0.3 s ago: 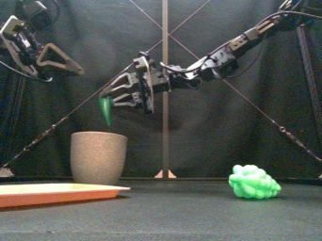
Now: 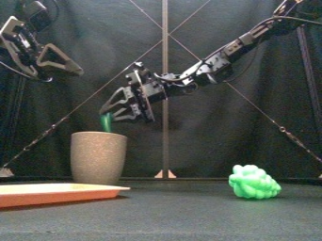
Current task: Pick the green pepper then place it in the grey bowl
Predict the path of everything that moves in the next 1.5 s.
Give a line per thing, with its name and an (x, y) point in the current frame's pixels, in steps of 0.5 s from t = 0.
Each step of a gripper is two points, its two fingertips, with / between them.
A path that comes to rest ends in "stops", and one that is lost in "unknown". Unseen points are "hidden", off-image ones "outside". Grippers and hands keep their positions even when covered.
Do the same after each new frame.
right gripper: (100, 113)/(111, 119) (106, 127)/(115, 133) (127, 98)/(133, 106) (139, 81)/(143, 90)

